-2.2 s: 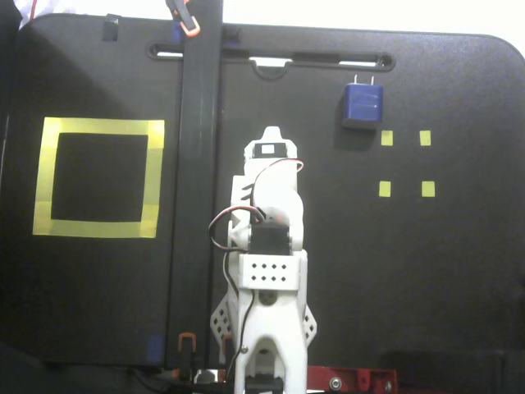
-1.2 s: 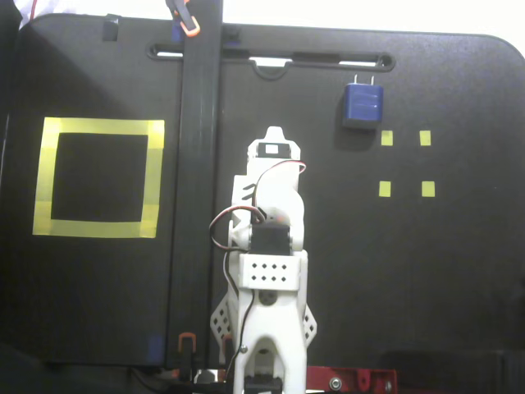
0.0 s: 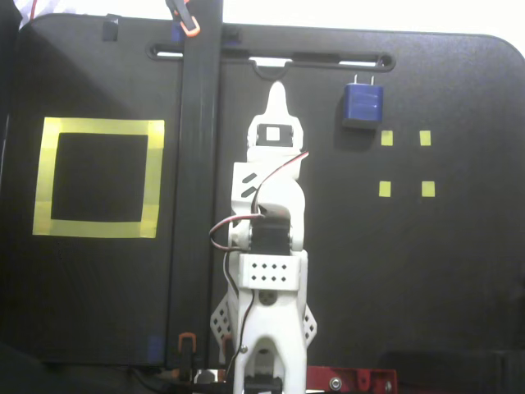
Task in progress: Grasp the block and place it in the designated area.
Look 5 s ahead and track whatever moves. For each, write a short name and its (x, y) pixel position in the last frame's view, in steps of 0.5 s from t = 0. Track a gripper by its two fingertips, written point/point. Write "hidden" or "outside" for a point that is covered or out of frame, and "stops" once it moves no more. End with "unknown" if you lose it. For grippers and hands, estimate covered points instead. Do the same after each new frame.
gripper: (278, 82)/(278, 82) (280, 46)/(280, 46) (301, 50)/(301, 50) (368, 75)/(368, 75) (371, 77)/(371, 77) (382, 48)/(382, 48) (396, 50)/(396, 50) (394, 79)/(394, 79) (393, 84)/(393, 84) (390, 81)/(390, 81) (388, 64)/(387, 64)

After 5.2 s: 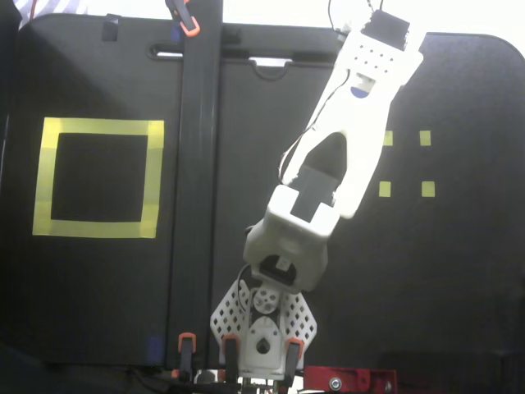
gripper: (385, 69)/(385, 69) (376, 76)/(376, 76) (377, 81)/(344, 80) (383, 89)/(312, 87) (390, 91)/(321, 88) (394, 103)/(329, 97) (391, 108)/(328, 101) (390, 106)/(327, 99) (389, 107)/(339, 101) (385, 110)/(349, 106) (386, 109)/(349, 105)

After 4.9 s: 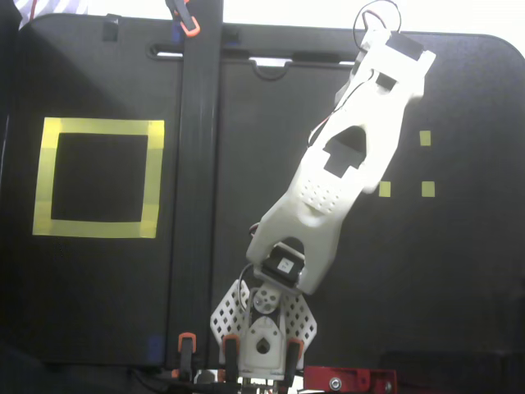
blue plug charger: hidden hidden hidden hidden (321, 116) hidden (148, 135) (119, 153) (107, 163) (108, 164) (109, 168)
gripper: (386, 109)/(349, 105) (390, 100)/(352, 95) (391, 97)/(350, 92) (360, 119)/(318, 116) (344, 126)/(303, 123) (285, 111)/(244, 107) (206, 126)/(165, 122) (147, 153)/(105, 149) (134, 163)/(92, 159) (133, 164)/(93, 161) (134, 172)/(97, 170)

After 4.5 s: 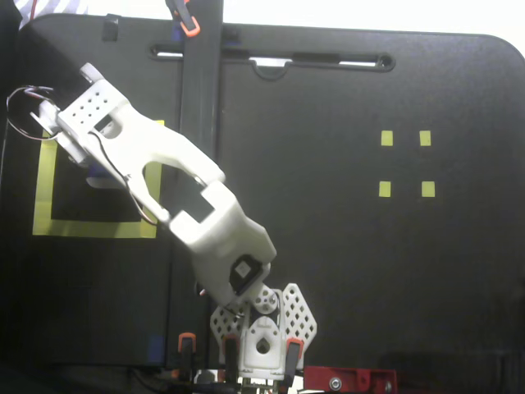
gripper: (133, 164)/(93, 161) (134, 172)/(97, 170) (132, 170)/(94, 168) (132, 170)/(65, 169) (130, 159)/(59, 157) (136, 154)/(59, 149) (138, 156)/(87, 153) (137, 154)/(137, 154) (131, 149)/(130, 149) (136, 147)/(136, 147) (191, 103)/(191, 103)

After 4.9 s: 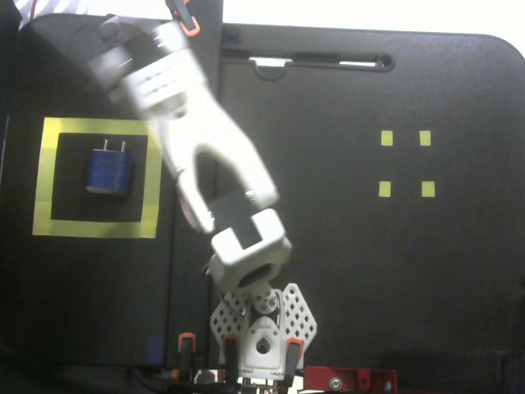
gripper: (171, 115)/(171, 115) (284, 89)/(284, 89) (286, 79)/(286, 79) (281, 61)/(281, 61) (272, 83)/(272, 83) (269, 121)/(269, 121) (269, 130)/(269, 130) (274, 130)/(274, 130) stops

